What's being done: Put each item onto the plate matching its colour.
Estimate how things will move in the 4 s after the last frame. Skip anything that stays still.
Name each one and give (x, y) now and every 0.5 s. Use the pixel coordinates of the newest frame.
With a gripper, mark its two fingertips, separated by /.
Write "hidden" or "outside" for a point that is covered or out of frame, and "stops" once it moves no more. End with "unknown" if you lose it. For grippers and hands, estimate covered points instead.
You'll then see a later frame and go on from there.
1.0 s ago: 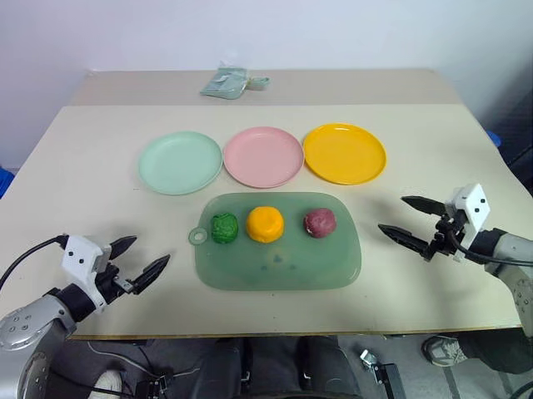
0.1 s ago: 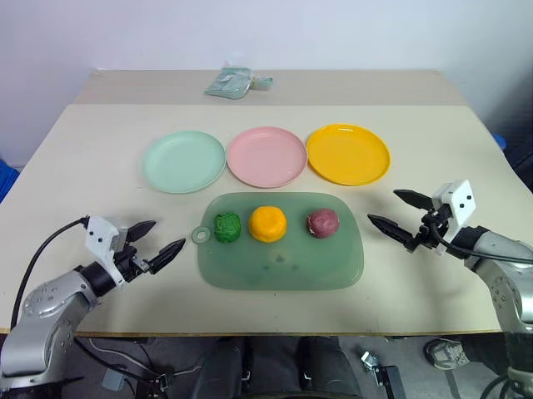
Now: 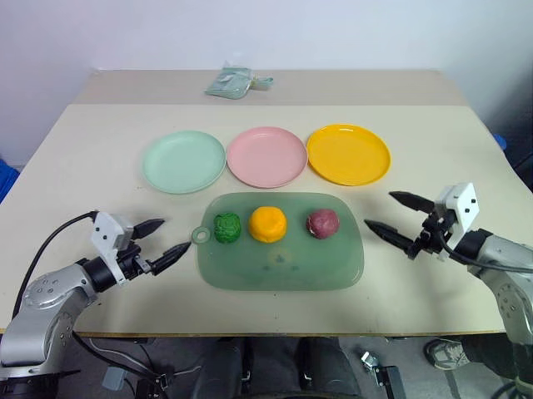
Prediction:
green ball: (227, 228) (227, 228) (215, 200) (176, 140) (177, 140) (177, 140) (166, 143) (173, 142) (173, 142)
yellow-orange ball: (268, 224) (268, 224) (268, 224) (268, 224) (268, 224) (266, 201) (346, 158) stops
dark pink ball: (322, 223) (322, 223) (322, 223) (322, 223) hidden hidden (316, 222) (318, 226) (300, 194)
left gripper: (165, 220)/(192, 242) (220, 213)/(237, 244) (212, 190)/(232, 210) (172, 144)/(200, 151) (201, 197)/(223, 225) (212, 215)/(232, 247) (237, 222)/(257, 258) (233, 223)/(253, 259) (217, 219)/(239, 253)
right gripper: (389, 193)/(364, 220) (351, 224)/(332, 261) (346, 222)/(326, 259) (318, 195)/(297, 231) (279, 199)/(260, 233) (274, 185)/(257, 211) (353, 140)/(328, 151) (320, 205)/(305, 238) (299, 179)/(283, 199)

